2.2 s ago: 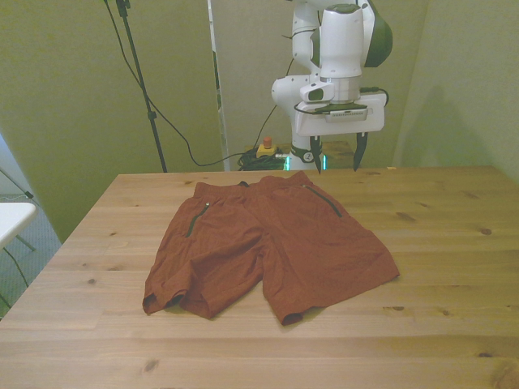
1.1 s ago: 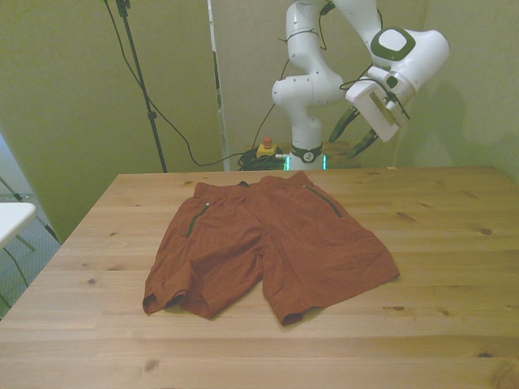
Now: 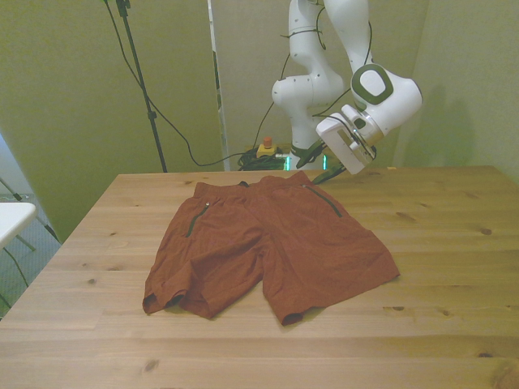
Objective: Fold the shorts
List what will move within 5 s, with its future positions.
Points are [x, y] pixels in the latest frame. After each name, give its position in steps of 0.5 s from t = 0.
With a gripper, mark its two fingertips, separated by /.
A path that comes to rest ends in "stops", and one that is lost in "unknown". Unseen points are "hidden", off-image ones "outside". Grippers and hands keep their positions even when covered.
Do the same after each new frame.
rust-orange shorts: [268, 246] [268, 246] [268, 246] [268, 246] [260, 240] [250, 242] [261, 249] [268, 253] [262, 251] [256, 251] [252, 256]
gripper: [300, 167]/[315, 181] [291, 170]/[304, 183] [290, 175]/[297, 183] [292, 178]/[294, 180] [272, 158]/[272, 158] [244, 179]/[244, 179] [287, 183]/[287, 183] [299, 169]/[299, 169] [282, 152]/[282, 152] [253, 166]/[253, 166] [239, 188]/[239, 188]

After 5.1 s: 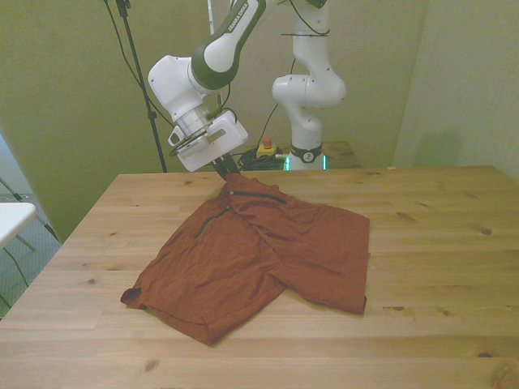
gripper: [238, 187]/[238, 187] [232, 183]/[237, 181] [235, 156]/[250, 146] [243, 164]/[267, 150] [274, 187]/[303, 175] [299, 200]/[333, 196] [311, 179]/[337, 184] [337, 189]/[347, 202] [347, 201]/[357, 215] [363, 200]/[371, 213] [343, 192]/[353, 207]

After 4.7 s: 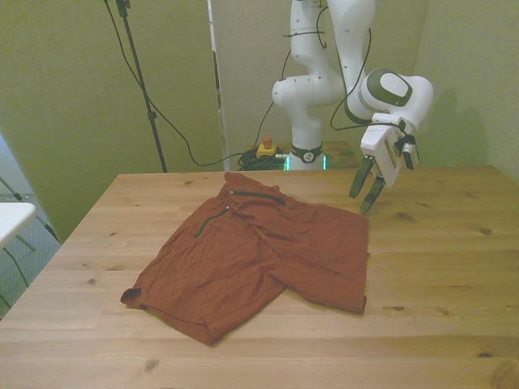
rust-orange shorts: [251, 257] [251, 257] [252, 257] [252, 257] [252, 257] [252, 257] [251, 257] [247, 257] [229, 259] [216, 259] [211, 259]
gripper: [356, 196]/[365, 210] [331, 196]/[341, 211] [337, 211]/[349, 225] [342, 214]/[353, 227] [345, 220]/[353, 228] [348, 225]/[350, 228] [352, 226]/[352, 226] [333, 204]/[333, 204] [253, 186]/[253, 186] [180, 192]/[180, 192] [155, 211]/[155, 211]

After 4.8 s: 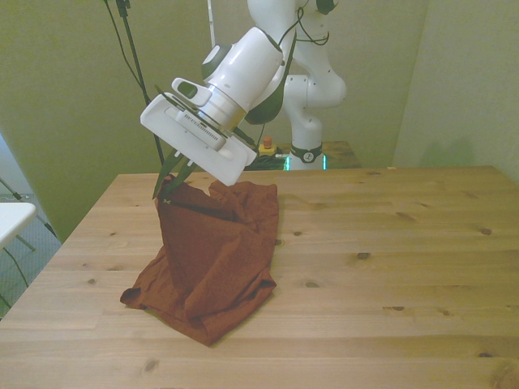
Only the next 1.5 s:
gripper: [157, 198]/[157, 198] [164, 233]/[165, 234] [168, 212]/[190, 207] [234, 190]/[270, 174]

